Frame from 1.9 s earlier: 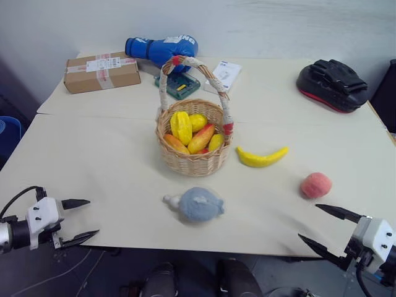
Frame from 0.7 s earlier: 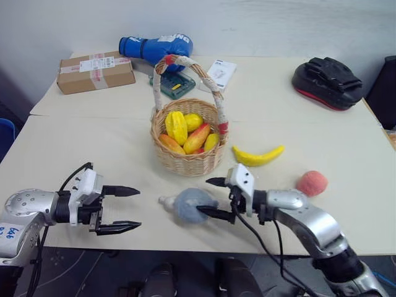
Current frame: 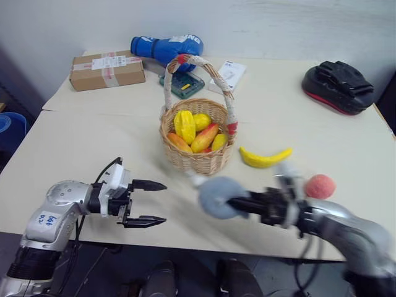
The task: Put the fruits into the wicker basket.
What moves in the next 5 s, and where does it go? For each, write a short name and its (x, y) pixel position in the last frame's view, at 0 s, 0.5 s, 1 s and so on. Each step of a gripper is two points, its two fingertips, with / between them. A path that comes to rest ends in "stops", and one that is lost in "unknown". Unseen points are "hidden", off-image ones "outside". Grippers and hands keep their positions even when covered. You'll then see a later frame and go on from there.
blue plush toy: (220, 197) hidden (385, 192) (384, 191) hidden hidden hidden hidden (386, 192) (388, 192) (382, 191)
yellow banana: (265, 160) (260, 159) (263, 159) (251, 157) (257, 158) (246, 166) (212, 172) (187, 148) (178, 134) (183, 135) (176, 137)
pink peach: (320, 187) (314, 185) (318, 186) (305, 179) (313, 183) (310, 181) (306, 179) (306, 178) hidden (312, 182) (303, 179)
wicker basket: (197, 131) (193, 131) (195, 131) (182, 132) (190, 131) (187, 130) (183, 130) (181, 130) (185, 130) (190, 131) (182, 133)
left gripper: (168, 188)/(167, 220) (190, 184)/(187, 217) (186, 173)/(187, 206) (181, 171)/(185, 202) (165, 160)/(173, 190) (154, 159)/(163, 187) (144, 155)/(155, 181) (141, 152)/(153, 178) (146, 155)/(156, 181) (172, 168)/(176, 200) (187, 173)/(190, 206)
right gripper: (230, 192)/(226, 202) outside (392, 187)/(385, 192) outside (260, 146)/(257, 171) (248, 158)/(244, 180) (218, 171)/(212, 191) (187, 134)/(177, 158) (193, 134)/(184, 169) (316, 187)/(297, 212) (365, 210)/(334, 221)

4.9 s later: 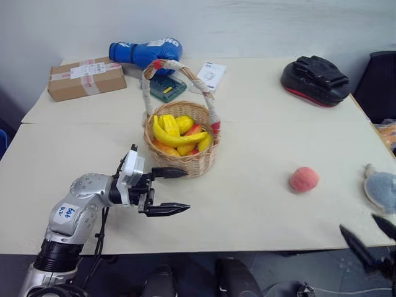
yellow banana: (175, 137) (178, 136) (180, 136) (178, 135) (176, 133) (181, 133) (178, 133) (185, 137) (257, 130) (302, 126) (302, 129)
pink peach: (304, 179) (300, 178) (297, 176) (263, 163) (209, 147) (192, 143) (191, 143) (197, 148) (260, 139) (297, 132) (296, 134)
wicker basket: (181, 133) (184, 133) (186, 133) (185, 131) (183, 130) (188, 129) (185, 129) (193, 133) (263, 126) (305, 122) (305, 124)
left gripper: (188, 173)/(191, 206) (185, 171)/(189, 204) (182, 169)/(187, 202) (162, 163)/(171, 194) (140, 162)/(155, 187) (133, 158)/(150, 181) (140, 150)/(156, 175) (149, 149)/(165, 174) (165, 148)/(177, 174) (163, 150)/(174, 176) (147, 157)/(159, 182)
right gripper: (371, 214)/(339, 225) (339, 194)/(316, 206) (306, 174)/(293, 186) (260, 152)/(250, 170) (206, 127)/(191, 150) (199, 148)/(191, 182) (205, 122)/(196, 144) (212, 115)/(207, 126) (281, 107)/(277, 111) (335, 114)/(324, 123) (352, 137)/(333, 157)

